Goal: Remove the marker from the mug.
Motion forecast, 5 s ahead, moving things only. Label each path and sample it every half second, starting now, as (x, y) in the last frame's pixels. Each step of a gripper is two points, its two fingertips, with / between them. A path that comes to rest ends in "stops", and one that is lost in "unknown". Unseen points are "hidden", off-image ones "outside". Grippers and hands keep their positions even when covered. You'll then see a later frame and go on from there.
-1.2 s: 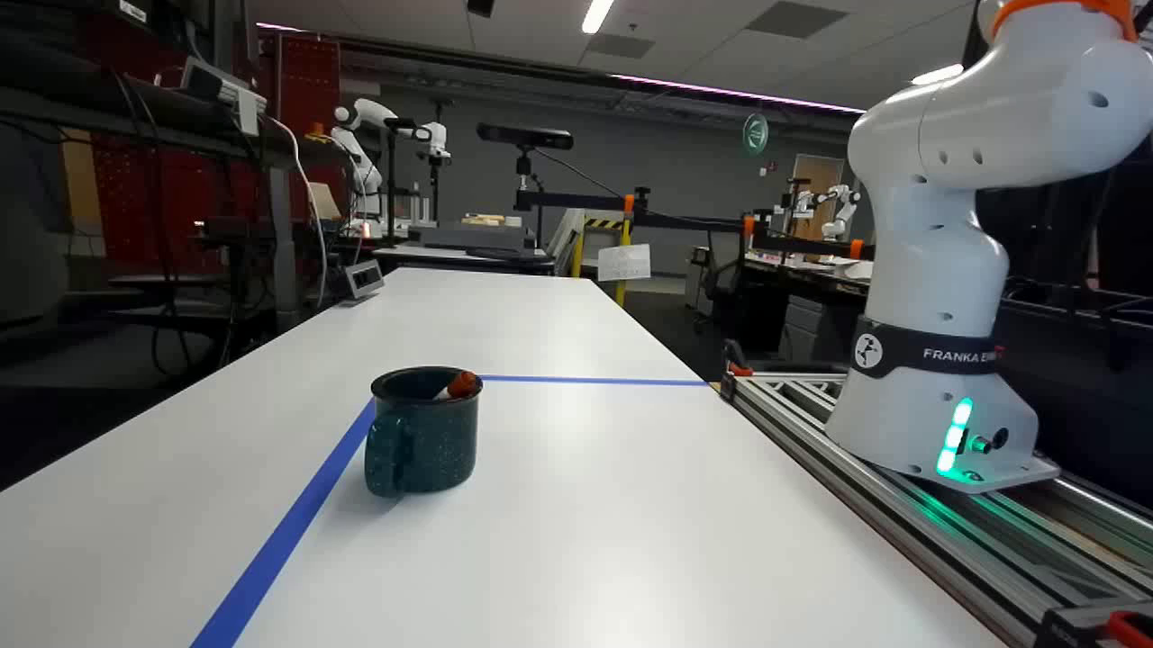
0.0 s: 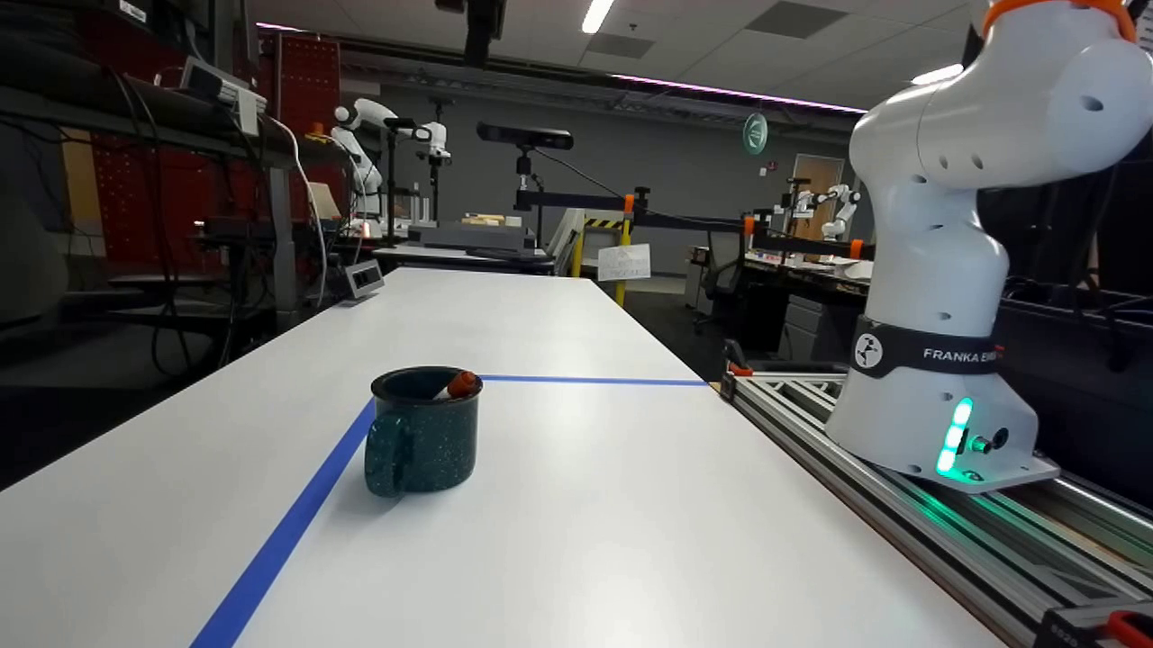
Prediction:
gripper: (473, 72)/(451, 20) (480, 161)/(443, 126) (490, 220)/(447, 197) (496, 279)/(449, 271) (491, 324)/(440, 327) (493, 349)/(451, 357) (491, 356)/(453, 363) (487, 364)/(453, 373) (487, 380)/(468, 386) (481, 382)/(470, 386) (476, 376)/(465, 379)

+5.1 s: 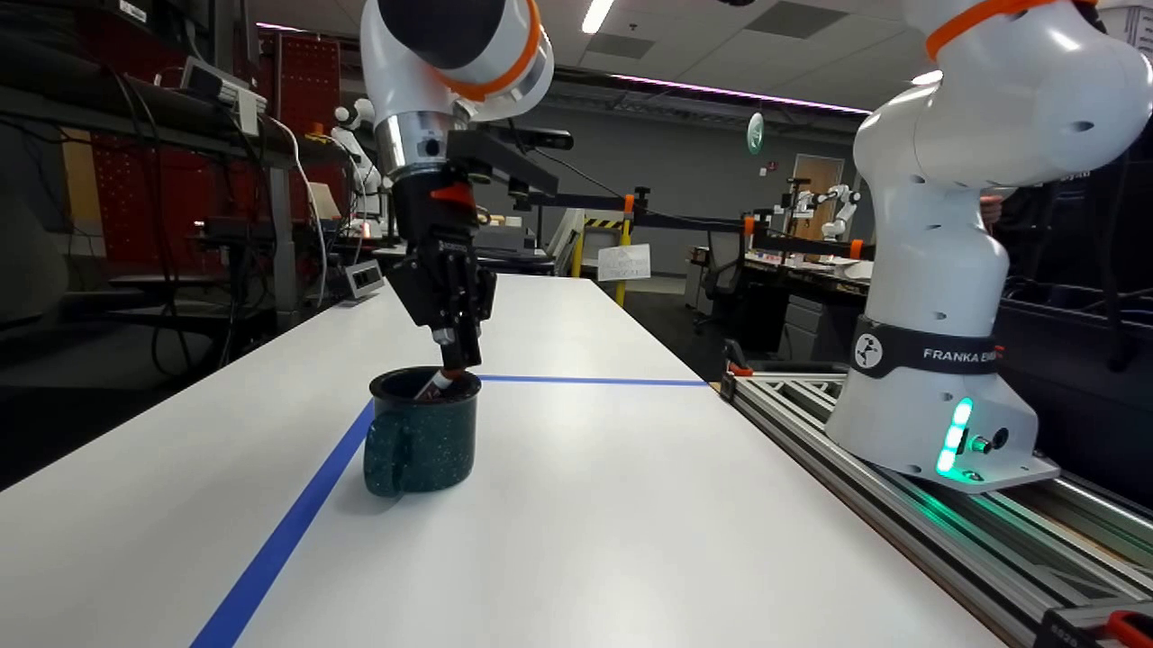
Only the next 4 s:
brown Expo marker: (420, 403) (430, 345) (447, 315) (478, 363) (499, 407) (520, 451) (534, 473) stops
gripper: (472, 366)/(461, 369) (473, 297)/(462, 297) (504, 269)/(499, 268) (541, 327)/(542, 328) (565, 393)/(569, 398) (579, 428)/(585, 435) (583, 430)/(594, 443) (558, 378)/(584, 406) (519, 294)/(519, 307)

